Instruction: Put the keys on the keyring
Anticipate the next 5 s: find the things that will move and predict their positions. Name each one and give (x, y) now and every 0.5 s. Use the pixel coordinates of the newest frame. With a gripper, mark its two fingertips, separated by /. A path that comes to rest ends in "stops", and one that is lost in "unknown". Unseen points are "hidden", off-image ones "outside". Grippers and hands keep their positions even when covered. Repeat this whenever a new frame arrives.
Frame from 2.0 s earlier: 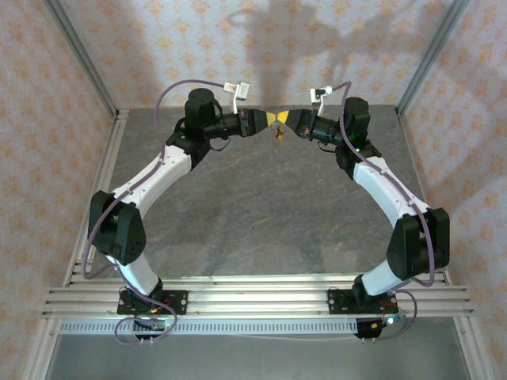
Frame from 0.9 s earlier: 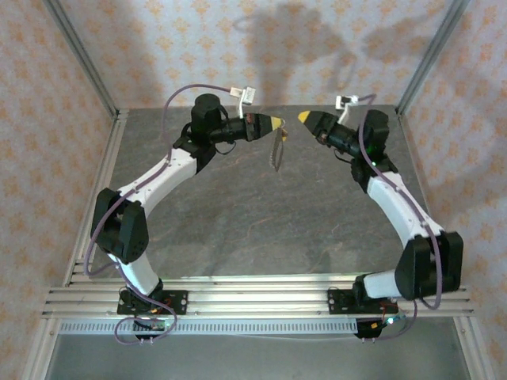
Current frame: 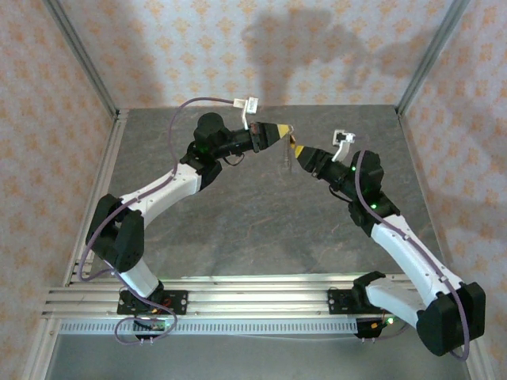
small metal keyring: (289, 129) (290, 129) (291, 129) (290, 129) (289, 129) (286, 128) (287, 129) (281, 126) (278, 127) stops
yellow-capped key: (293, 142) (293, 140) (292, 137) (291, 138) (284, 140) (279, 140) (283, 144) (284, 131) (281, 136) stops
oval metal key holder plate: (288, 153) (283, 153) (279, 151) (280, 149) (279, 141) (274, 140) (277, 143) (277, 150) stops
robot's left gripper: (287, 127)/(287, 127) (287, 127)/(287, 127) (288, 128)/(288, 128) (288, 127)/(288, 127) (287, 126)/(287, 126) (285, 125)/(285, 125) (284, 125)/(284, 125) (278, 126)/(278, 126) (274, 125)/(274, 125) stops
robot's right gripper: (298, 148)/(305, 150) (291, 142)/(299, 143) (289, 143)/(291, 143) (286, 145)/(286, 145) (277, 151)/(277, 151) (272, 151)/(272, 151) (271, 152)/(273, 152) (296, 155)/(303, 154) (295, 129)/(301, 132) (288, 118)/(292, 121) (280, 118)/(282, 120)

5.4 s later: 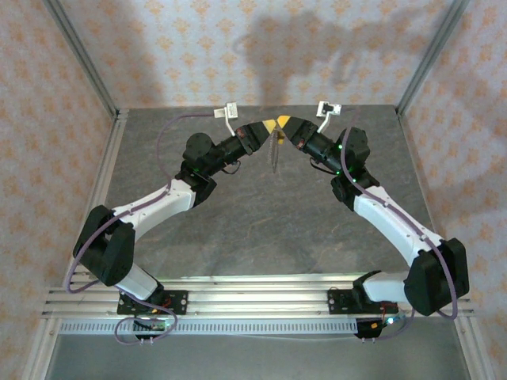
yellow-capped key: (280, 137) (280, 138) (280, 137) (284, 131) (280, 131) (279, 127) (279, 127) (280, 127) (283, 125) stops
oval metal key holder plate: (274, 150) (275, 149) (276, 148) (282, 142) (273, 143) (269, 140) (275, 140) (274, 140) (276, 138) (274, 139) (280, 142)
robot's left gripper: (274, 122)/(274, 122) (274, 122)/(274, 122) (274, 122)/(275, 122) (256, 107)/(262, 107) (261, 114)/(266, 115) (266, 114)/(269, 114) (275, 115)/(277, 115) (276, 114)/(277, 114) stops
robot's right gripper: (279, 119)/(280, 119) (278, 120)/(279, 120) (279, 120)/(279, 120) (284, 114)/(284, 114) (276, 115)/(276, 115) (277, 110)/(277, 110) (276, 110)/(276, 110) (277, 110)/(277, 110) (285, 109)/(287, 112) (309, 130)/(314, 134) (296, 148)/(303, 149)

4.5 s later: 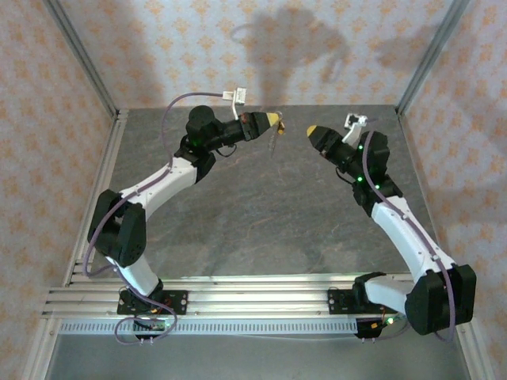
robot's right gripper: (310, 129)/(315, 133) (296, 148)/(303, 149) (288, 143)/(295, 143) (281, 134)/(288, 135) (283, 136)/(283, 136) (278, 140)/(278, 140) (275, 144)/(275, 144) (277, 149)/(277, 149) (267, 150)/(267, 149) (277, 149)/(280, 149) (299, 137)/(304, 138)

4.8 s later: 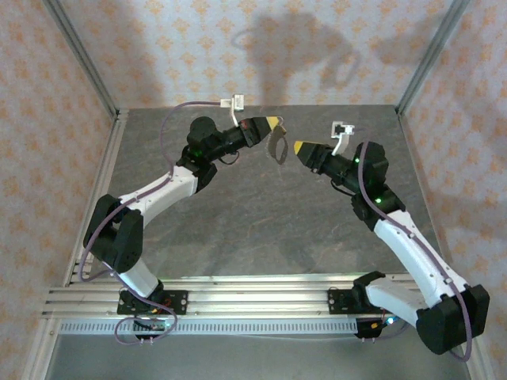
robot's right gripper: (296, 144)/(301, 144) (292, 118)/(296, 120) (288, 111)/(290, 113) (282, 113)/(284, 115) (282, 114)/(282, 114) (284, 115)/(286, 118) (287, 119)/(288, 121) (282, 119)/(284, 121) stops

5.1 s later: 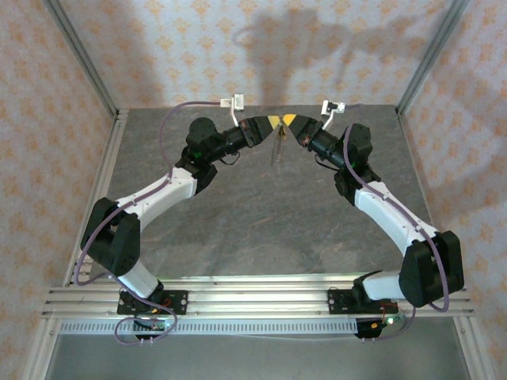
robot's right gripper: (285, 118)/(285, 118) (282, 121)/(282, 121) (281, 123)/(281, 123) (281, 123)/(281, 123) (302, 125)/(305, 128) (293, 146)/(298, 149) (281, 141)/(287, 142) (280, 141)/(280, 141) (278, 146)/(278, 146) (286, 150)/(293, 150) (279, 139)/(287, 139)

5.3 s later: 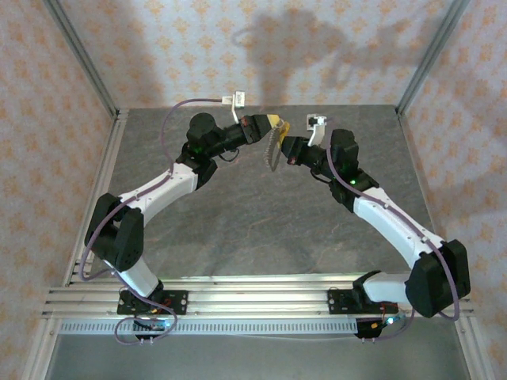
yellow-capped key: (285, 129) (280, 134) (274, 136) (283, 135) (281, 133) (280, 131) (279, 131) (279, 131) (278, 132) (280, 130) (282, 127)
oval metal key holder plate: (273, 149) (272, 139) (267, 141) (275, 150) (275, 146) (274, 142) (274, 140) (274, 141) (273, 141) (274, 139) (275, 137)
robot's left gripper: (277, 118)/(277, 118) (277, 118)/(277, 118) (277, 117)/(277, 117) (277, 116)/(277, 116) (276, 114)/(276, 114) (275, 113)/(275, 113) (274, 112)/(274, 112) (274, 112)/(274, 112) (274, 112)/(274, 112) (273, 113)/(274, 112) (256, 101)/(261, 99)
robot's right gripper: (280, 139)/(280, 139) (274, 144)/(274, 144) (267, 149)/(267, 149) (276, 153)/(282, 152) (296, 132)/(302, 133) (285, 111)/(289, 114) (281, 110)/(283, 112) (280, 114)/(281, 114) (278, 115)/(279, 115) (280, 116)/(280, 116) (284, 111)/(284, 111)

